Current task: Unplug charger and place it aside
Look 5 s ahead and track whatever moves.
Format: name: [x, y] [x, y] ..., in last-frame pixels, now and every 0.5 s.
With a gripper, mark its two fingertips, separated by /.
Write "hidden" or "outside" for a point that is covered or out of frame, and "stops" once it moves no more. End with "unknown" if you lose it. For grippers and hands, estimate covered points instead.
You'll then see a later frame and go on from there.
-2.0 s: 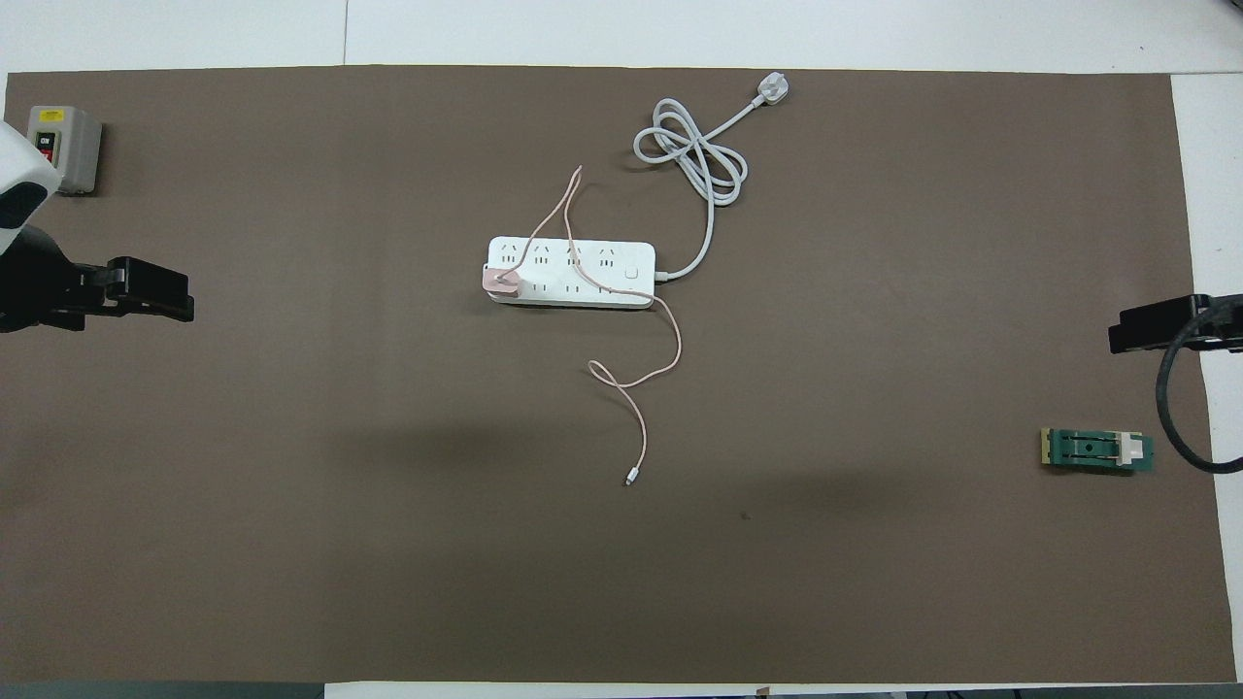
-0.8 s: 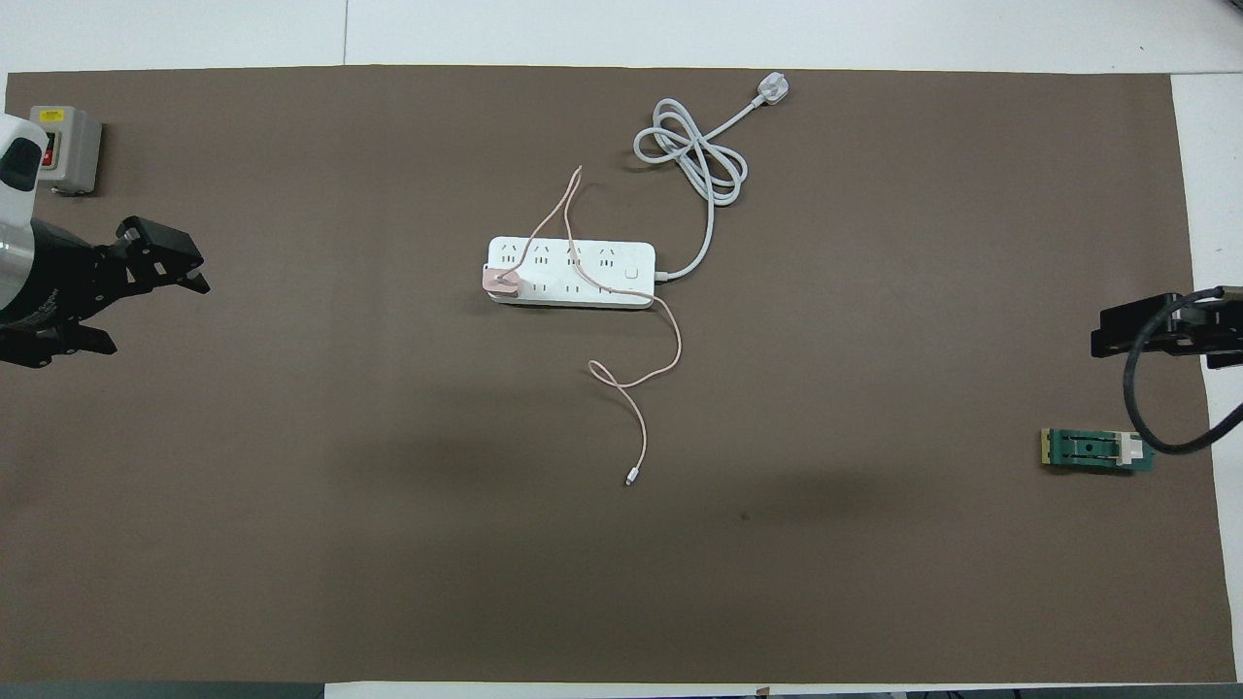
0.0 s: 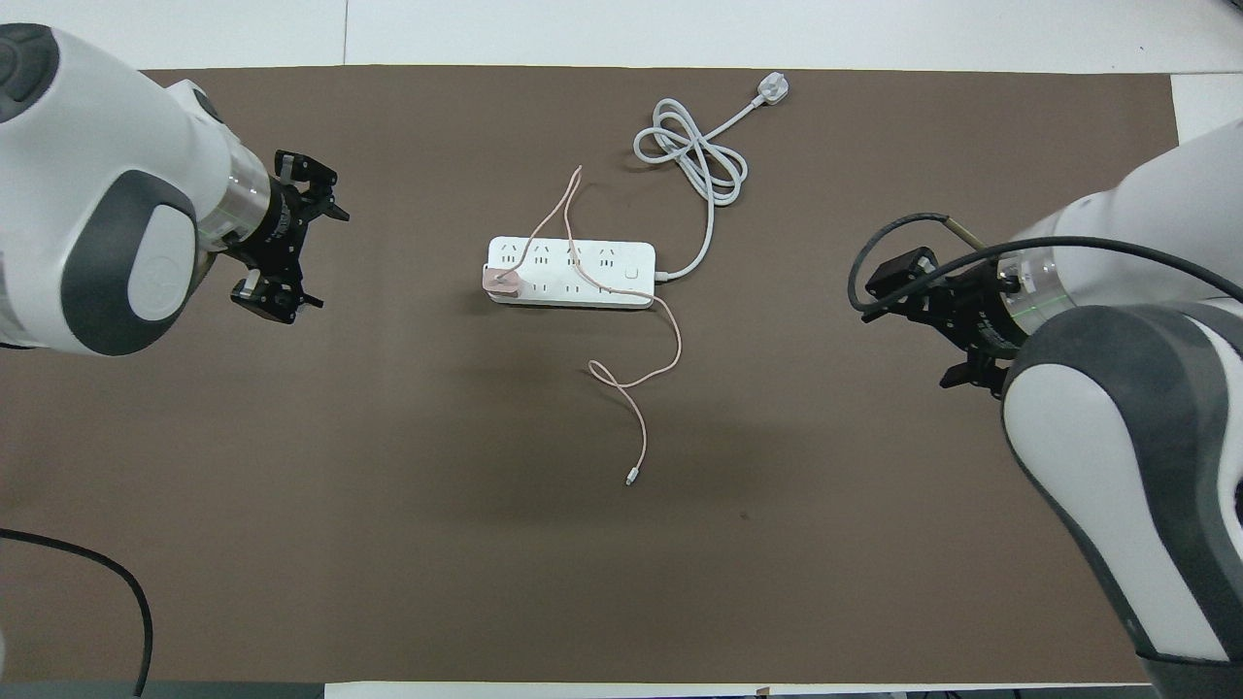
robot's left gripper: [336, 218]/[312, 297] [422, 216]/[412, 292] [474, 212]/[471, 283] [481, 225]/[480, 295] [493, 247]/[493, 315] [496, 258]/[495, 329] [491, 260]/[490, 330] [492, 248]/[492, 317] [497, 251]/[496, 317] [501, 268]/[500, 309] [501, 272]/[500, 295]
robot's right gripper: [946, 374]/[873, 316] [810, 346]/[775, 269] [718, 331]/[705, 254] [659, 315]/[657, 244] [639, 297]/[638, 229] [621, 301]/[619, 236] [616, 305]/[613, 241] [611, 306]/[607, 242] stops

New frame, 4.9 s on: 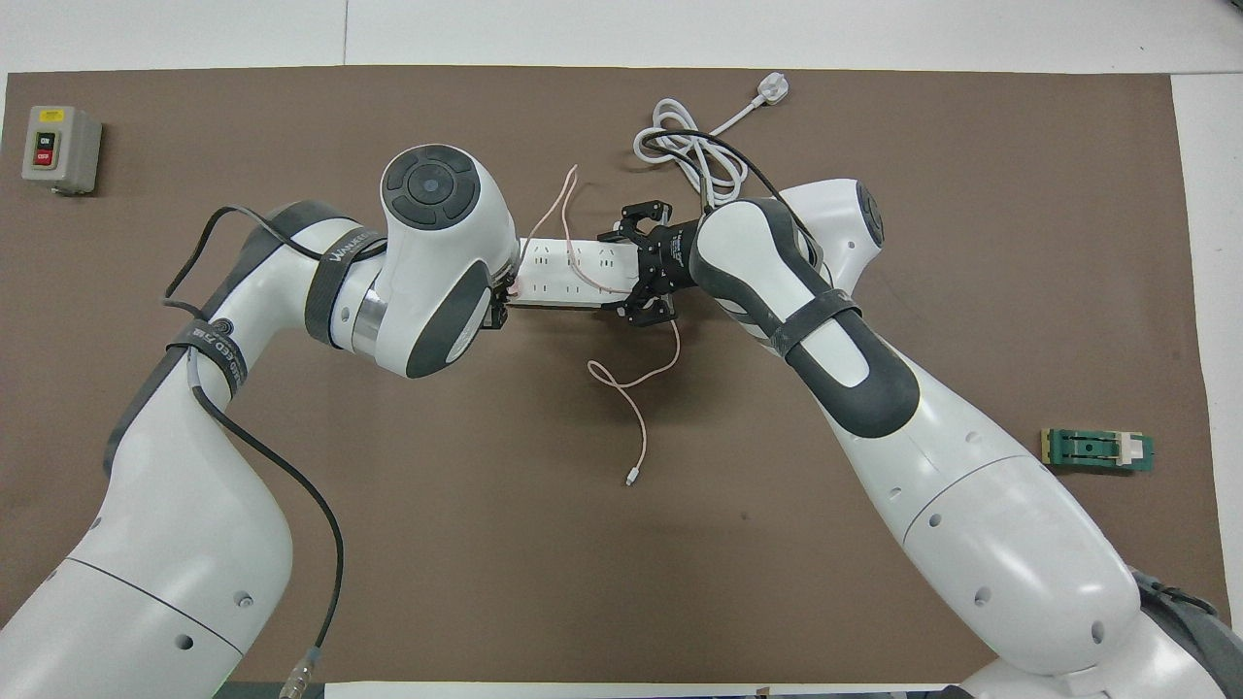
pink charger with cable: [501, 282] [501, 282] [501, 282] [497, 282] [451, 283] [362, 267] [234, 290] [159, 340] [217, 379] [242, 408] [227, 417]
robot's left gripper: [501, 272]/[500, 295] [501, 272]/[500, 295] [501, 272]/[500, 295] [497, 272]/[495, 296] [458, 277]/[453, 302] [374, 259]/[358, 282] [258, 281]/[233, 296] [172, 337]/[143, 340] [225, 374]/[203, 375] [255, 401]/[230, 401] [176, 379]/[109, 384]
robot's right gripper: [605, 304]/[601, 243] [604, 304]/[601, 243] [604, 304]/[601, 243] [604, 304]/[601, 243] [604, 304]/[601, 243] [602, 298]/[601, 232] [623, 272]/[620, 197] [755, 276]/[731, 193] [880, 293]/[817, 231] [1085, 262]/[989, 252] [1232, 298]/[1117, 309]

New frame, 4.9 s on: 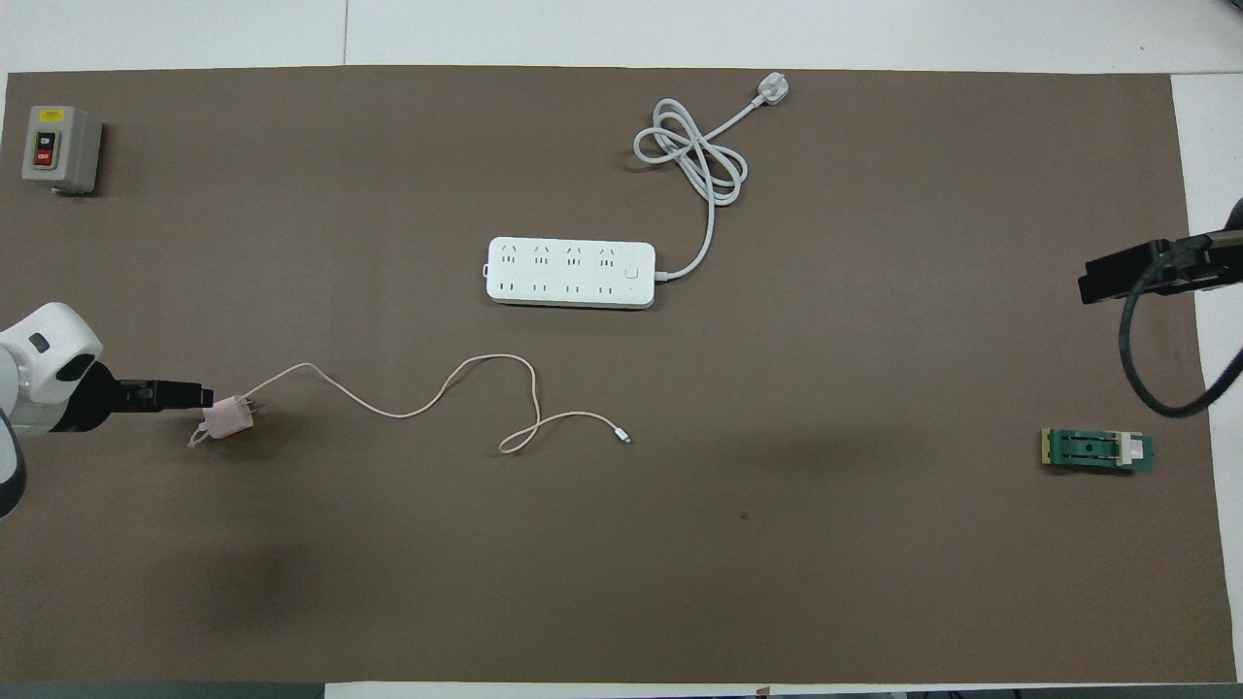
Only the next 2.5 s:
robot's left gripper: [207, 398]/[144, 402] [102, 336]/[19, 353] [82, 312]/outside [107, 281]/[3, 298] [140, 283]/[37, 296] [144, 300]/[40, 312]
robot's right gripper: [1195, 275]/[1085, 287] outside/[1164, 357] stops

